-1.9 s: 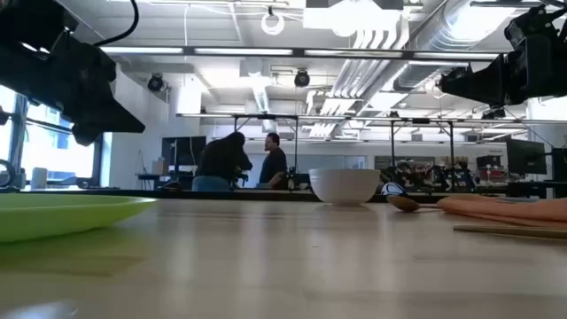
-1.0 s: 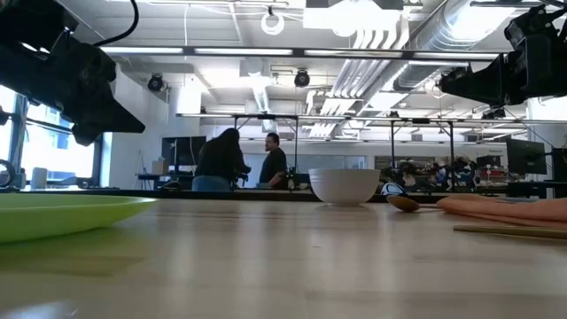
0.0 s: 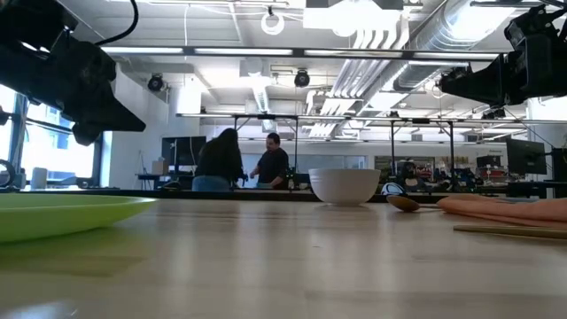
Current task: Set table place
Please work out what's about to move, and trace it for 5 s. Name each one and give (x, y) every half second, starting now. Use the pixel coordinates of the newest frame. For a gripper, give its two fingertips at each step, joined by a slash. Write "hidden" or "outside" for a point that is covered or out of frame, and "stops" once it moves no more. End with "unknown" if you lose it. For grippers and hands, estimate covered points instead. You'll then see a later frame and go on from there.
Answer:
green plate: (31, 216) (31, 216) (31, 216) (31, 216) (31, 216) (40, 216) (63, 217) (103, 214) (218, 192) (275, 195) (279, 203)
robot's left gripper: (145, 129)/(145, 129) (137, 97)/(137, 97) (113, 91)/(113, 91) (28, 124)/(28, 120) (36, 186)/(34, 173) (11, 214)/(10, 196) (22, 211)/(22, 209) (91, 192)/(91, 192) (169, 161)/(169, 161) (203, 174)/(203, 174) (196, 197)/(199, 195)
robot's right gripper: (440, 87)/(440, 87) (440, 87)/(440, 87) (444, 54)/(444, 54) (441, 62)/(441, 62) (441, 62)/(441, 62) (441, 64)/(441, 64) (441, 70)/(441, 71) (442, 59)/(442, 60) (442, 49)/(442, 49) stops

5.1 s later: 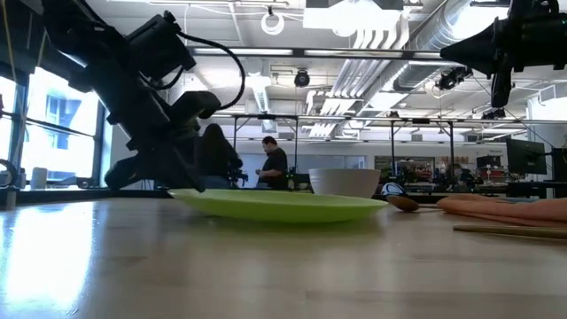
green plate: (278, 205) (290, 209) stops
white bowl: (345, 186) (345, 186) (344, 186) (342, 186) (340, 186) (322, 74) (307, 90) (291, 160) (289, 170) stops
robot's left gripper: (196, 196)/(202, 192) (202, 182)/(223, 166) (213, 125)/(233, 114) (193, 126)/(212, 118) (190, 126)/(209, 120) (174, 114)/(192, 107) (146, 89)/(162, 81) (138, 89)/(152, 82) (138, 88)/(153, 82) (139, 88)/(152, 83) (147, 87)/(157, 80)
robot's right gripper: (439, 51)/(439, 51) (443, 43)/(443, 43) (409, 81)/(414, 84) (363, 157)/(376, 160) (360, 193)/(365, 194) (334, 88)/(334, 88) (327, 121)/(327, 121) (318, 187)/(318, 187) (314, 184)/(319, 186) (395, 105)/(404, 113) outside

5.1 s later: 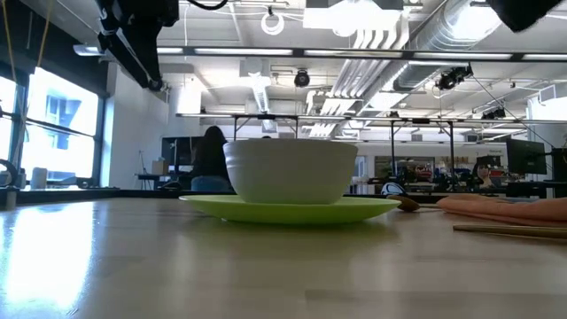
gold fork: (536, 232) (536, 232) (536, 232) (496, 122) (387, 35) (335, 31) (344, 44) (350, 50) (342, 36) (321, 54) (318, 53)
robot's left gripper: (147, 87)/(156, 80) (145, 87)/(155, 80) (144, 87)/(155, 79) (147, 83)/(151, 67) (153, 78)/(153, 57) (211, 22)/outside (238, 24)/outside (232, 3)/outside outside (244, 43)/(251, 7) (290, 57)/(301, 20)
robot's right gripper: outside outside outside outside (375, 48)/(375, 48) (341, 46)/(341, 46) (336, 63)/(336, 63) (360, 65)/(360, 65) (349, 59)/(349, 59) (330, 65)/(330, 65) (330, 64)/(330, 64)

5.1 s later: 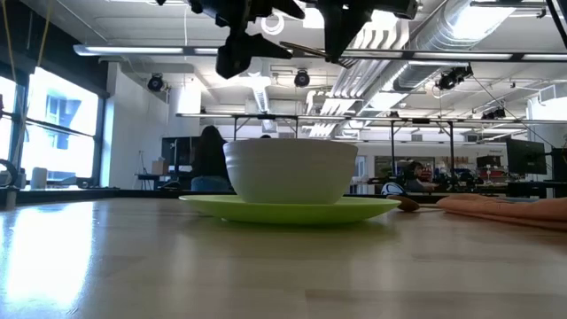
gold fork: (317, 53) (338, 33) (328, 17) (321, 18) (298, 25) (292, 28) (285, 39) (286, 46) (240, 74) (181, 107) (140, 157)
robot's left gripper: (292, 57)/(304, 21) (278, 40)/(288, 5) (280, 46)/(290, 13) (279, 40)/(286, 3) (284, 24)/outside (282, 43)/(287, 19) (281, 43)/(281, 42) (281, 51)/(281, 50) (220, 24)/(220, 23) (167, 91)/(168, 90) (143, 171)/(144, 170)
robot's right gripper: (329, 64)/(329, 64) (351, 43)/(351, 43) (331, 26)/(331, 26) (341, 26)/(341, 26) (310, 43)/(310, 43) (306, 41)/(306, 41) (306, 40)/(306, 40) (343, 18)/(339, 15) outside stops

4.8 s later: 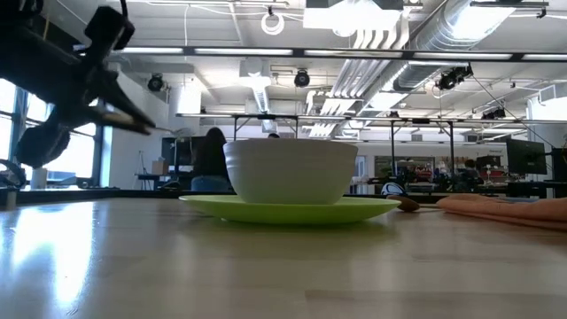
gold fork: (146, 127) (133, 189) (127, 200) (131, 201) (123, 205) (114, 209) (115, 210) (121, 211) (127, 211) stops
robot's left gripper: (154, 128)/(155, 127) (134, 194)/(135, 193) (128, 212)/(130, 211) (124, 221)/(126, 220) (112, 227)/(126, 220) (103, 208)/(118, 202) (100, 202)/(113, 199) (96, 214)/(110, 211) (131, 198)/(145, 193) (168, 144)/(171, 144) (176, 167)/(187, 167)

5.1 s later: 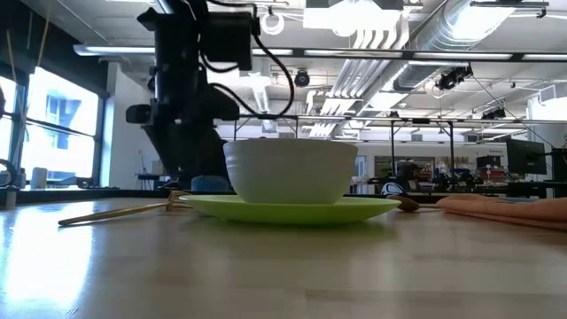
white bowl: (291, 170) (292, 167) (301, 168) (307, 170) stops
gold fork: (128, 211) (128, 211) (127, 209) (128, 210) (128, 211) (128, 211) (128, 211) (130, 210) (138, 204) (145, 203) (152, 205)
robot's left gripper: (173, 172)/(186, 174) (177, 198)/(197, 203) (182, 200)/(188, 202) (192, 174)/(192, 175) (191, 171)/(196, 173) (172, 188)/(188, 193) (182, 188)/(195, 193) (174, 205)/(185, 209) (185, 206)/(186, 206) (192, 199)/(192, 199) (176, 215)/(176, 215)

